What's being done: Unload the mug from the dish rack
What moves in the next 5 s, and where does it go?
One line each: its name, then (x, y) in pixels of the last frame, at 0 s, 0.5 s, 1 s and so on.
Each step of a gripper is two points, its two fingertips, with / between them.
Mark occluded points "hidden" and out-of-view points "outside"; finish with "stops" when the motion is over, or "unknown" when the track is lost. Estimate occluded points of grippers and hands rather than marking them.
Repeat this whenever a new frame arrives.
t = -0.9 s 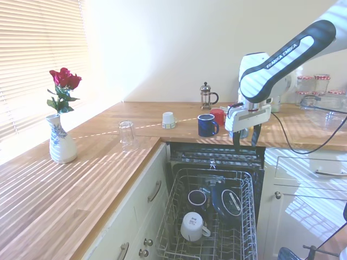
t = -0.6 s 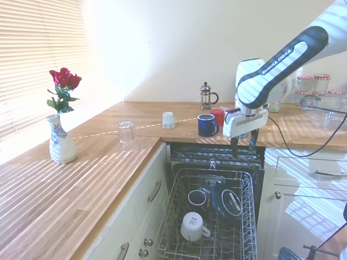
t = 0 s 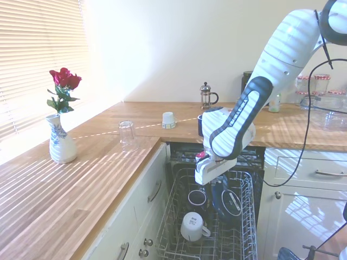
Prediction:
white mug: (194, 226) (194, 226) (194, 226) (194, 226) (194, 226) (191, 225) (189, 224) (187, 223) (185, 212) (186, 198) (195, 179)
gripper: (225, 190)/(212, 199) (216, 207)/(207, 221) (211, 218)/(205, 233) (205, 222)/(199, 237) (204, 226)/(199, 242) (205, 226)/(200, 238) (203, 226)/(201, 233) (200, 228)/(200, 229) (198, 219)/(198, 220) (200, 198)/(200, 198) (210, 182)/(209, 182)

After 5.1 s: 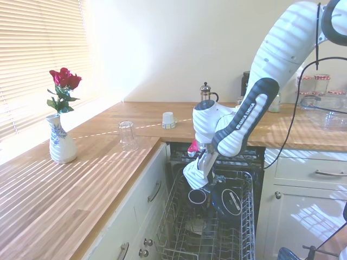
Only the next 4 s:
white mug: (197, 175) (209, 153) (215, 133) (220, 126) (217, 127) (215, 127) (211, 127) (208, 126) (208, 126)
dark blue mug: (207, 126) (207, 126) (207, 126) (207, 126) (204, 125) (202, 123) (198, 122) (195, 122) (195, 121)
gripper: (212, 177)/(212, 178) (224, 158)/(223, 159) (229, 139)/(229, 140) (233, 133)/(233, 133) (235, 135)/(235, 135) (225, 134)/(225, 134) (219, 136)/(218, 136) stops

